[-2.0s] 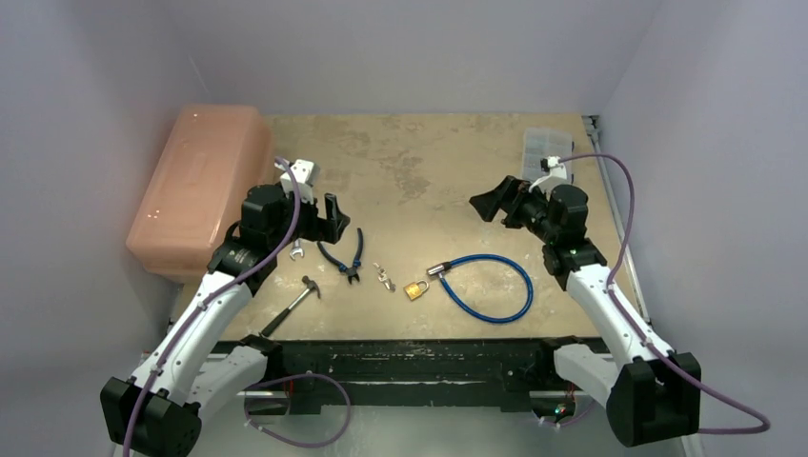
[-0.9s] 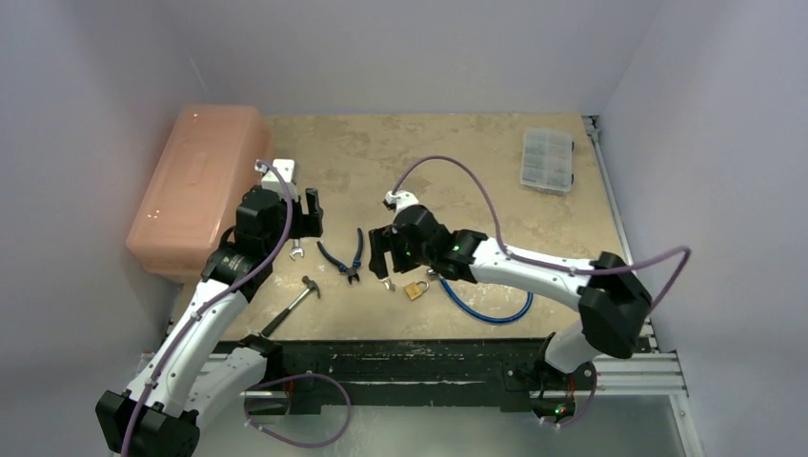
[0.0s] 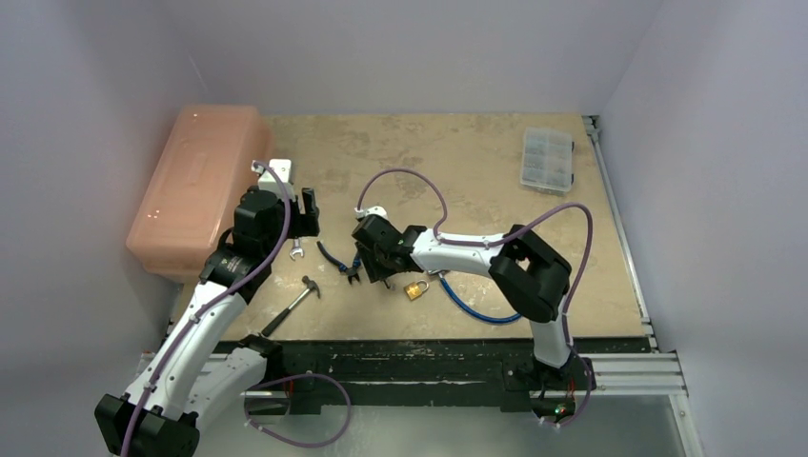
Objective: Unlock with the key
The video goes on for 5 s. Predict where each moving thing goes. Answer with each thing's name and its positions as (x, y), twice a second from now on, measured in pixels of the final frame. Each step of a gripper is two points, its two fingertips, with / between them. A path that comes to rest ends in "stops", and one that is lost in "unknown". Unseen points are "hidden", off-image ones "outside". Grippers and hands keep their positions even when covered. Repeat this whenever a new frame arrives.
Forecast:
small silver key bunch: hidden hidden hidden hidden (381, 276) (381, 280) (390, 314) (400, 327) hidden hidden hidden
robot's left gripper: (285, 207)/(317, 209) (284, 208)/(315, 209) (284, 209)/(314, 210) (284, 209)/(315, 210) (294, 209)/(324, 212) (321, 226)/(344, 222) (320, 242)/(344, 236) (291, 226)/(324, 223) (278, 227)/(313, 224) stops
robot's right gripper: (372, 274)/(388, 267) (378, 270)/(381, 268) (378, 268)/(378, 268) (382, 265)/(382, 264) (380, 268)/(380, 268) (380, 267)/(380, 267) (382, 307)/(387, 305) (385, 298)/(409, 286) (393, 328)/(415, 314) (386, 336)/(403, 323) (387, 338)/(403, 324)

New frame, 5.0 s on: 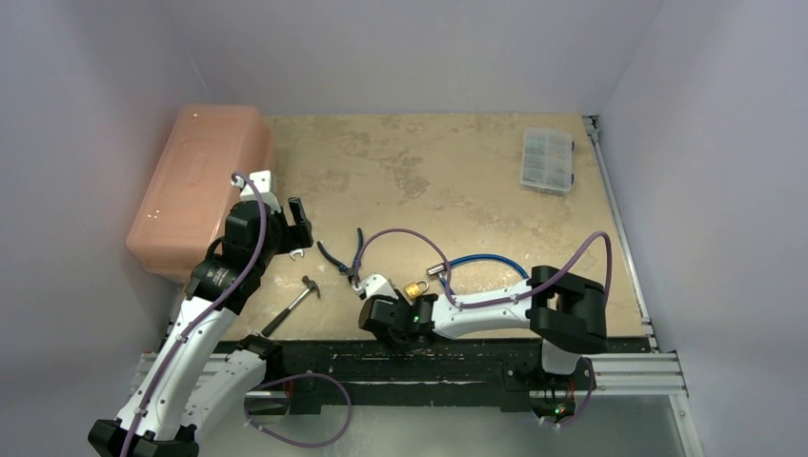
robot's right gripper: (387, 339)/(403, 324) (388, 337)/(399, 326) (392, 333)/(392, 332) (402, 329)/(402, 328) (398, 334)/(413, 321) (394, 336)/(410, 321) (392, 338)/(404, 325) (393, 337)/(403, 326) (394, 336)/(402, 328) (398, 335)/(403, 330) (408, 319)/(408, 319)

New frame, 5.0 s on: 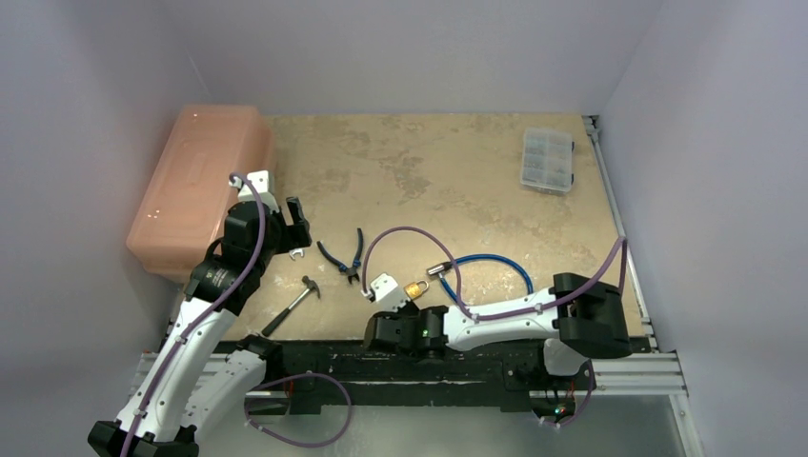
small silver key bunch: hidden hidden (407, 290) (407, 300) (416, 300) (425, 283) hidden hidden hidden hidden hidden
robot's left gripper: (271, 228)/(307, 223) (284, 227)/(318, 226) (350, 237)/(366, 252) (393, 257)/(402, 274) (417, 279)/(423, 299) (394, 254)/(414, 257) (385, 258)/(402, 248) (393, 274)/(405, 257) (402, 271)/(408, 254) (408, 273)/(413, 259) (411, 270)/(413, 262)
robot's right gripper: (408, 319)/(408, 319) (400, 311)/(400, 311) (407, 288)/(407, 288) (416, 289)/(416, 289) (417, 303)/(417, 303) (427, 284)/(427, 284) (427, 262)/(427, 262) (419, 265)/(420, 265) (416, 265)/(416, 265) stops

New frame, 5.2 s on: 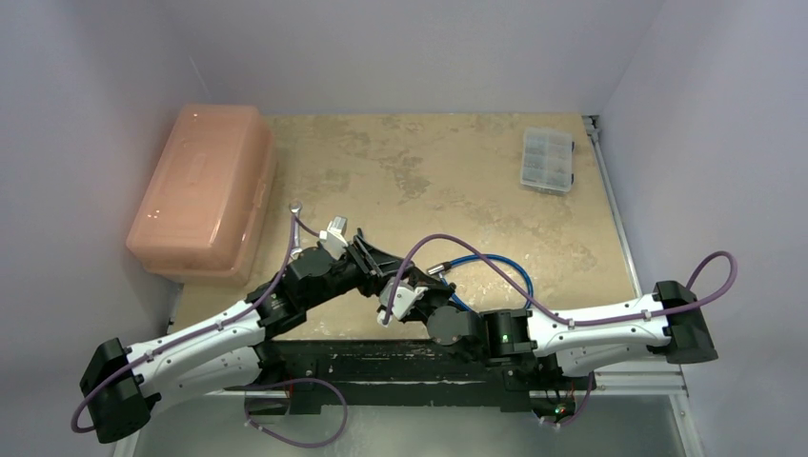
robot's left gripper: (409, 270)/(412, 262) (405, 266)/(408, 260) (404, 266)/(407, 261) (404, 263)/(405, 262) (400, 265)/(401, 264) (388, 253)/(388, 252) (375, 234)/(376, 233) (367, 228)/(367, 228) (375, 231)/(375, 231) stops
robot's right gripper: (410, 269)/(411, 269) (409, 273)/(409, 272) (406, 273)/(407, 272) (407, 270)/(407, 270) (404, 274)/(405, 272) (405, 289)/(426, 264) (398, 245)/(419, 227) (398, 260)/(395, 256) (396, 253)/(392, 253) (388, 247)/(387, 249) (388, 245)/(387, 245)

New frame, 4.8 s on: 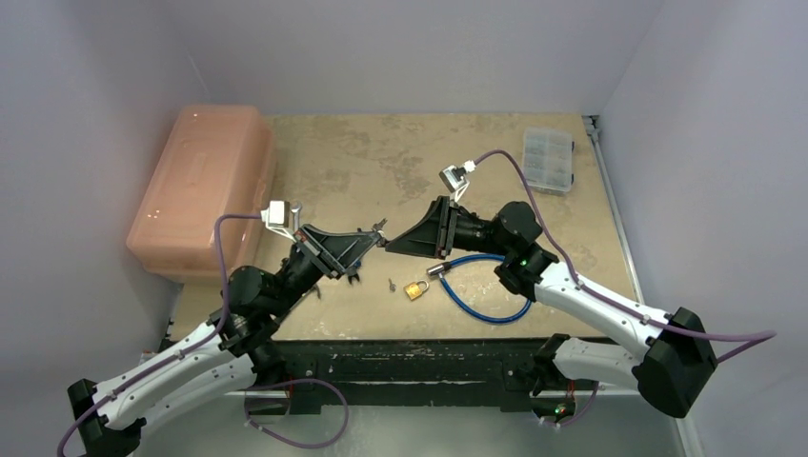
small silver key bunch: (381, 234) (381, 234) (380, 237) (400, 249) (406, 249) (407, 259) (408, 271) stops
robot's left gripper: (379, 234)/(379, 234) (380, 232)/(380, 232) (379, 234)/(379, 234) (356, 261)/(369, 248) (382, 262)/(397, 264) (392, 261)/(400, 272) (406, 267)/(410, 277) stops
robot's right gripper: (388, 245)/(387, 245) (388, 246)/(388, 246) (388, 247)/(388, 247) (406, 243)/(407, 243) (411, 244)/(412, 244) (411, 263)/(412, 262) (411, 269)/(412, 268) (411, 272)/(412, 271) stops

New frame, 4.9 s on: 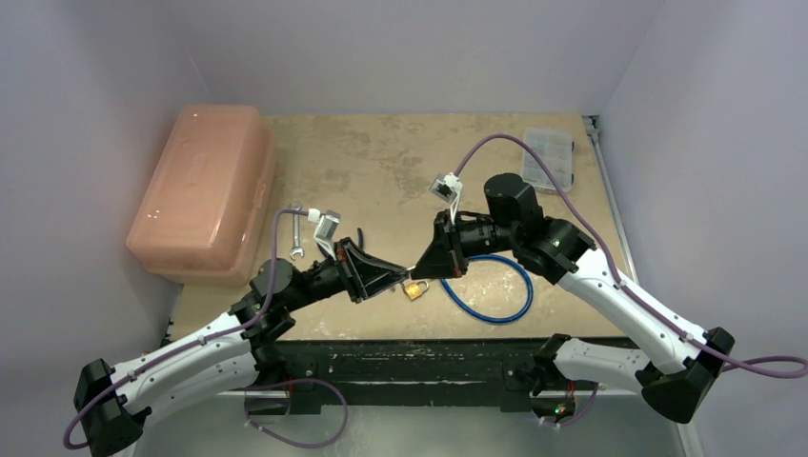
small silver key bunch: (405, 275) (395, 269) (370, 259) (351, 263) (352, 264) (352, 264) (357, 263) (361, 269) (389, 282) (407, 276) (411, 273)
blue cable lock: (484, 288) (484, 288) (484, 288) (484, 288) (484, 288) (484, 288) (486, 291) (486, 293) (477, 293) (472, 295) (469, 297)
robot's left gripper: (406, 271)/(407, 272) (395, 265)/(396, 266) (369, 255)/(371, 255) (349, 261)/(352, 262) (348, 263)/(350, 264) (349, 263)/(351, 264) (351, 264)/(353, 265) (359, 267)/(361, 268) (390, 278)/(392, 278) (406, 272)/(408, 272) (411, 269)/(412, 270)
robot's right gripper: (411, 273)/(412, 272) (408, 263)/(424, 250) (424, 239)/(459, 238) (428, 273)/(461, 266) (434, 278)/(456, 272) (439, 282)/(449, 278) (443, 280)/(444, 279) (446, 275)/(447, 275) (440, 275)/(441, 275) stops

